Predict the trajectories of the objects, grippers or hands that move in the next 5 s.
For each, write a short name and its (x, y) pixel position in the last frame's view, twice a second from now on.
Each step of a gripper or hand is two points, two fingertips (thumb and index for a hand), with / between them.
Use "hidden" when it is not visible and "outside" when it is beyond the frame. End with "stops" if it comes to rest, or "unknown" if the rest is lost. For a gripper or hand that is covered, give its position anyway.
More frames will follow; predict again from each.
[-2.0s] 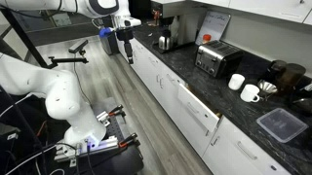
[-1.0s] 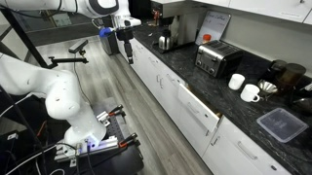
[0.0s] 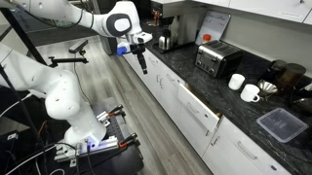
gripper: (146, 73)/(144, 68) (157, 81)/(154, 75) (166, 86)/(158, 79) (168, 86)/(159, 81) (171, 84)/(161, 79) (178, 80)/(166, 80) (178, 77)/(166, 80) (188, 85)/(175, 89) (188, 86)/(176, 89) (188, 86)/(176, 89) (189, 89)/(177, 93)

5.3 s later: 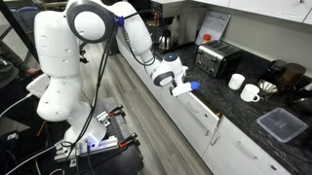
white drawer with wooden interior: (199, 109) (199, 109) (199, 109) (199, 109) (199, 109) (199, 109) (199, 109) (199, 109) (199, 109) (196, 111) (194, 112)
human hand on the left: outside (8, 39)/(10, 47) (11, 40)/(13, 48) (9, 43)/(10, 49) (6, 40)/(7, 48) (3, 35)/(4, 44) (2, 37)/(4, 45) (3, 42)/(4, 49) (3, 46)/(3, 52) outside outside
gripper: (189, 91)/(177, 96) (192, 92)/(181, 98) (194, 94)/(184, 99) (194, 95)/(184, 101) (194, 95)/(184, 101) (194, 94)/(185, 100) (196, 92)/(187, 98) (194, 93)/(185, 99) (191, 94)/(182, 100) (186, 96)/(177, 102) (180, 100)/(170, 105)

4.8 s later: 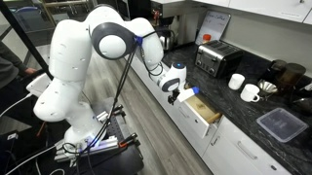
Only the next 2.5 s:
gripper: (182, 99)/(173, 104) (176, 102)/(166, 107) (171, 104)/(161, 109) (177, 95)/(166, 99) (184, 79)/(171, 82) (185, 71)/(171, 72)

